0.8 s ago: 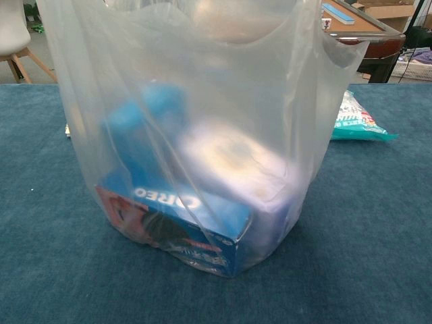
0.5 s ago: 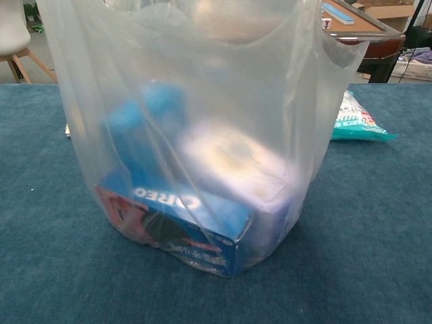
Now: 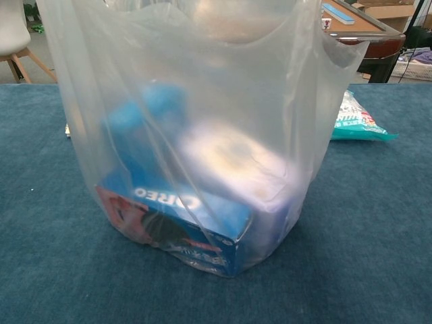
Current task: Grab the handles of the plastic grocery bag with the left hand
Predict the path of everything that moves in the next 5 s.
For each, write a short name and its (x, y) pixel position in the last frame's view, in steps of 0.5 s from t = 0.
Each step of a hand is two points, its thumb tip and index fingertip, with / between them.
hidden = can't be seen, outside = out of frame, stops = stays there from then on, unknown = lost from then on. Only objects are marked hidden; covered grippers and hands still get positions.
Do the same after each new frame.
translucent plastic grocery bag: (198, 122) (198, 122) (198, 122) (199, 122) (200, 129) (200, 138) (202, 143) (218, 140) (229, 138) stops
left robot hand: outside outside outside outside outside outside (273, 3)/(316, 19) (300, 1)/(338, 15) (315, 0)/(352, 5) (323, 1)/(373, 9) outside

